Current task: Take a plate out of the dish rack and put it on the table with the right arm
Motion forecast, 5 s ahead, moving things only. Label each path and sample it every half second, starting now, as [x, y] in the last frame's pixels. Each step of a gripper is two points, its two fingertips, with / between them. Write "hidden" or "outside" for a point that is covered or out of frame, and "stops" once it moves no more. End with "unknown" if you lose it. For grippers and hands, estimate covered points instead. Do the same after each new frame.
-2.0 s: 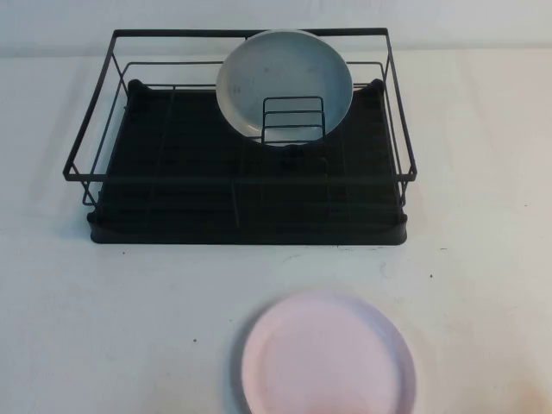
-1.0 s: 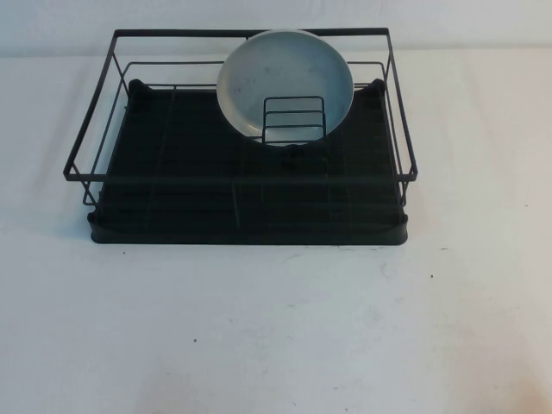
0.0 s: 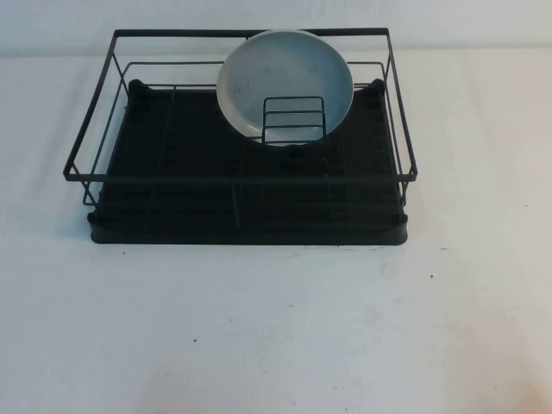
robot's right gripper: outside outside outside outside outside [461, 102]/[461, 102] [335, 67]/[348, 60] [314, 59]/[337, 36] [316, 67]/[334, 48] [327, 60]/[334, 53] [333, 58]/[336, 54]

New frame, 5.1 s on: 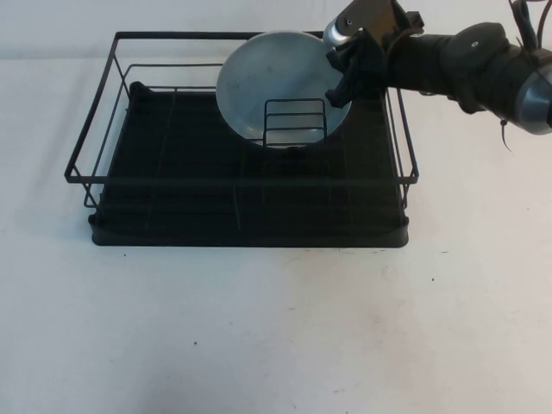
grey plate: [284, 90] [287, 98] [287, 97] [285, 90] [277, 60] [274, 71] [280, 176] [286, 281] [289, 310] [284, 313] [279, 313]
robot's right gripper: [332, 58]/[337, 54] [331, 62]/[345, 49] [332, 66]/[346, 54] [335, 62]/[337, 60] [338, 27]/[339, 26] outside [389, 85]/[390, 84] [364, 286]/[365, 286] [358, 307]/[360, 308] [341, 278]/[359, 280] [439, 234]/[439, 234]

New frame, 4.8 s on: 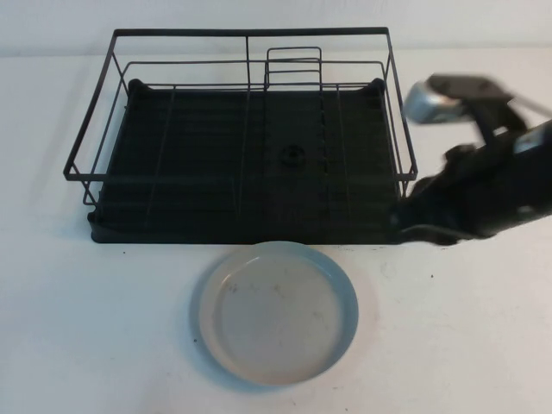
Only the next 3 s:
robot's right gripper: [388, 231]/[389, 231] [514, 289]/[514, 289] outside outside outside stops

